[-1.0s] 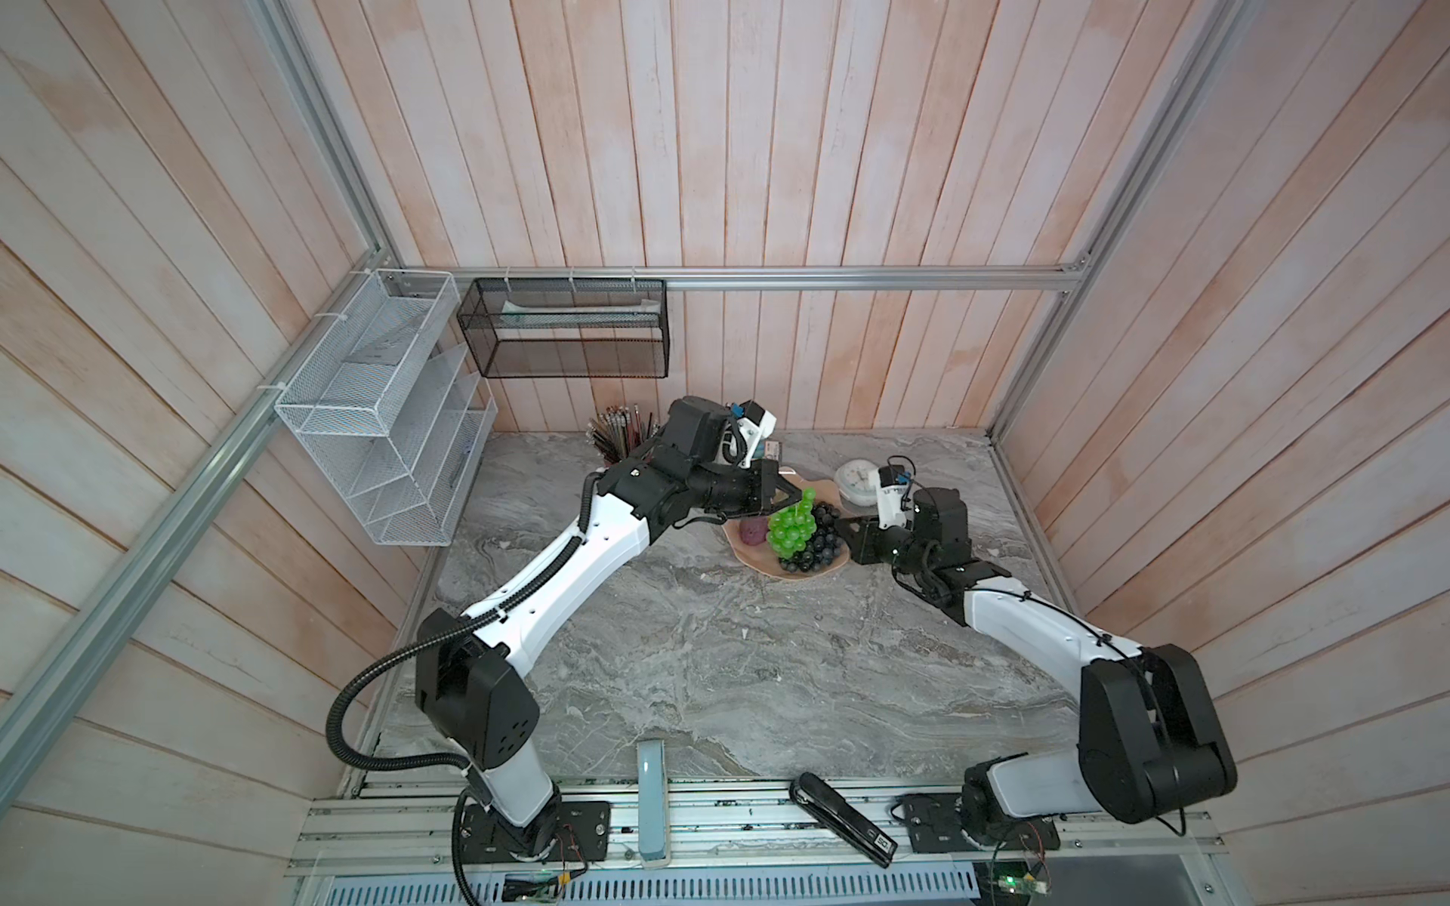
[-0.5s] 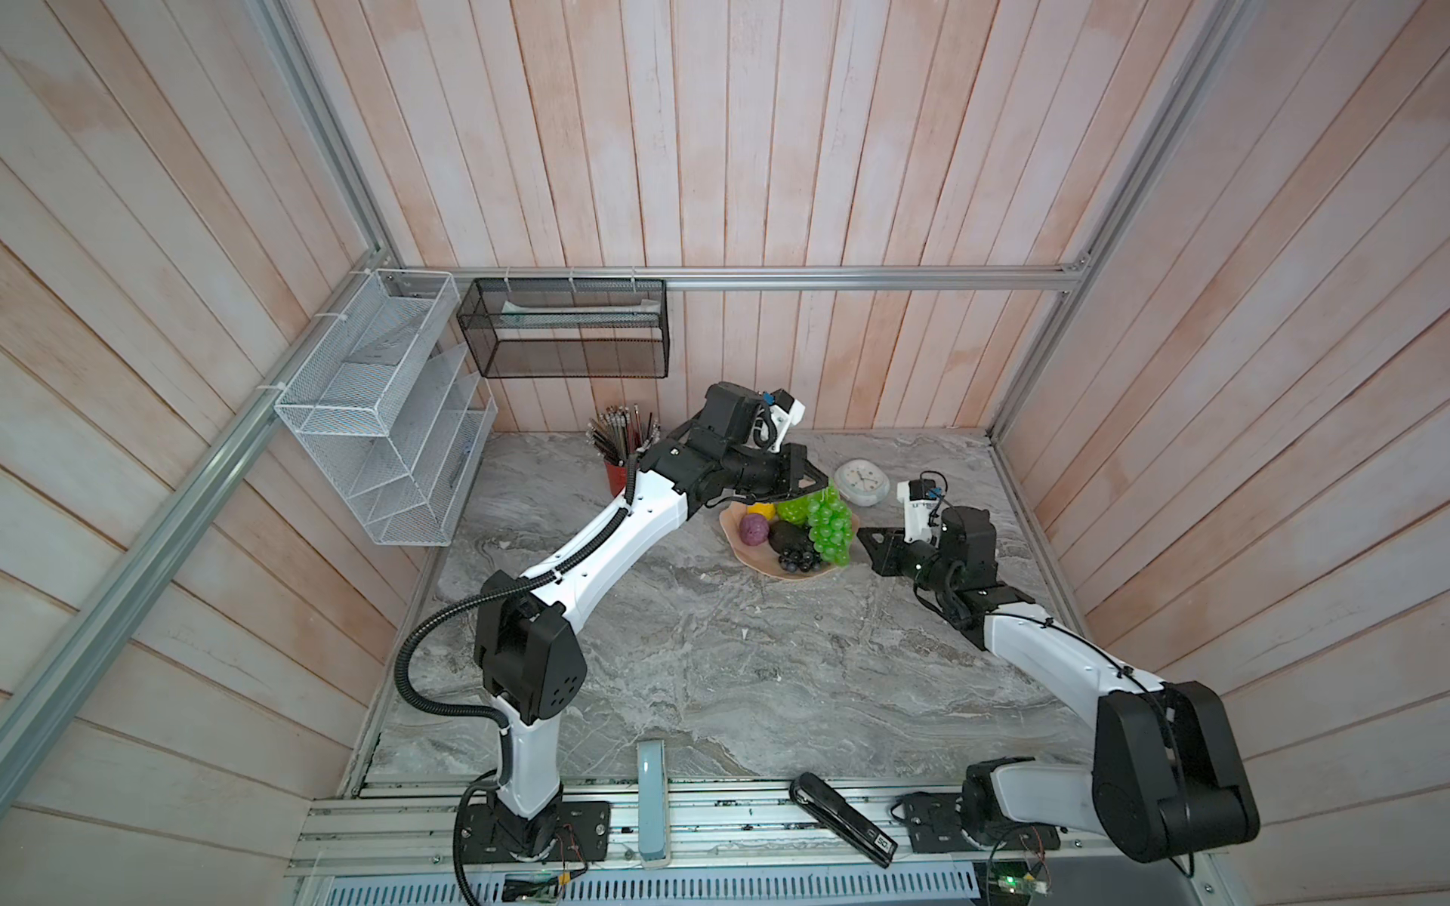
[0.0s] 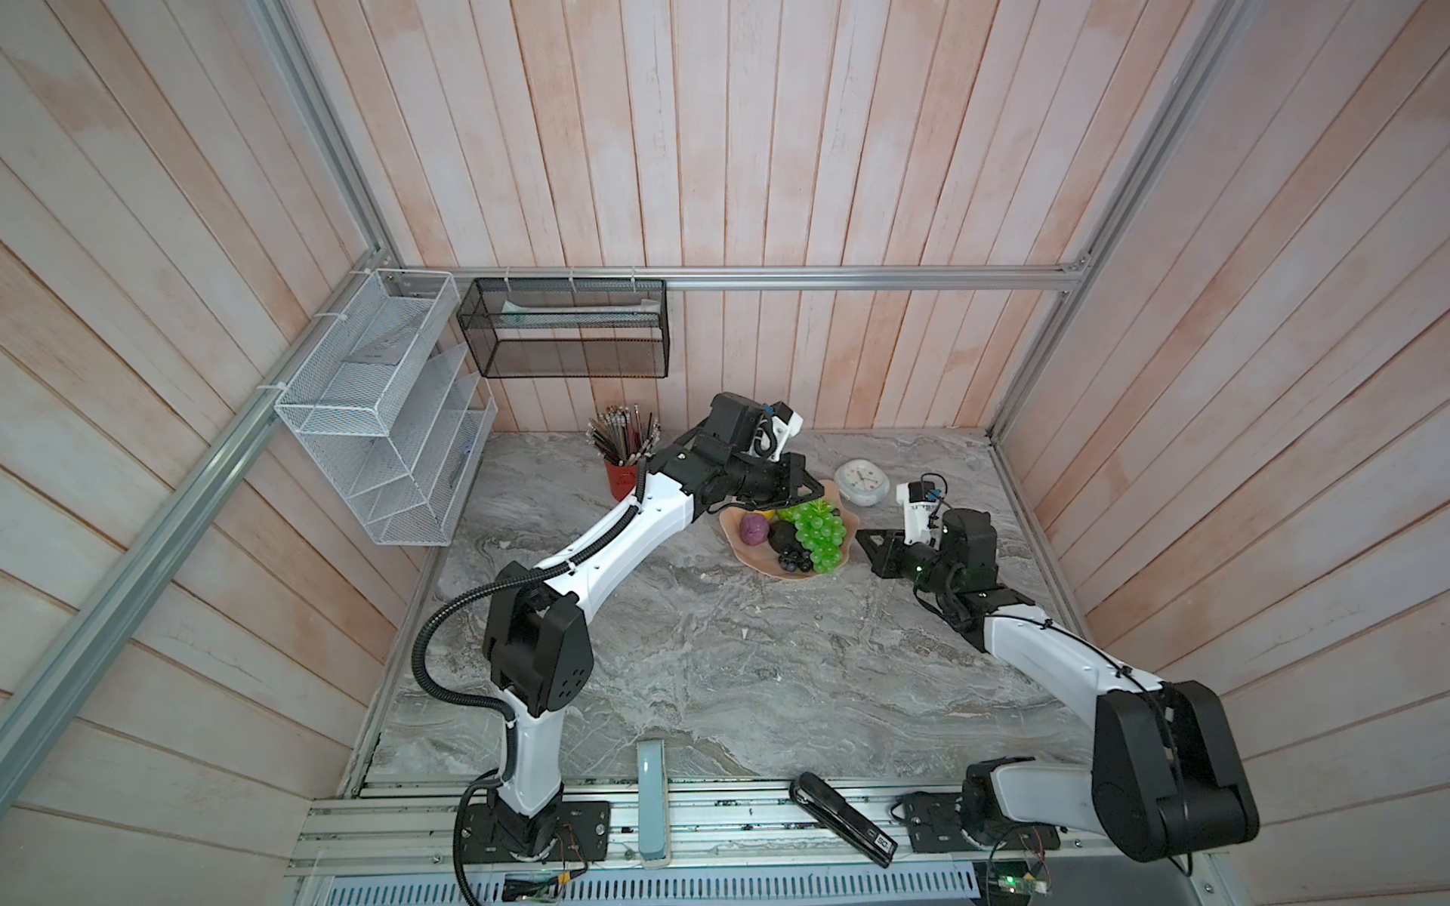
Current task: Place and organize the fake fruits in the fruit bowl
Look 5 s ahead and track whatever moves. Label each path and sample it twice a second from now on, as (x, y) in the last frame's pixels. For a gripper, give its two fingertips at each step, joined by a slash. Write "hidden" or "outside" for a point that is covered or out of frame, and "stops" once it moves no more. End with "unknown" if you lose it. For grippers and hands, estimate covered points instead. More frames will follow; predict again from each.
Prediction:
green grape bunch: (818, 532) (788, 539) (770, 546) stops
robot's left gripper: (822, 491)/(822, 491) (781, 505)/(781, 504) (753, 505)/(753, 505) (746, 501)/(746, 501) (744, 495)/(744, 495) (736, 489)/(754, 483) (718, 503)/(724, 502) (629, 534)/(666, 530) (525, 558)/(581, 547) stops
robot's right gripper: (857, 533)/(862, 534) (832, 541)/(836, 541) (790, 542)/(793, 541) (788, 546)/(791, 546) (790, 553)/(792, 553) (794, 545)/(797, 544) (805, 542)/(809, 541) (866, 514)/(898, 511) (918, 517)/(978, 516) (927, 555)/(983, 561) (921, 548)/(975, 550)

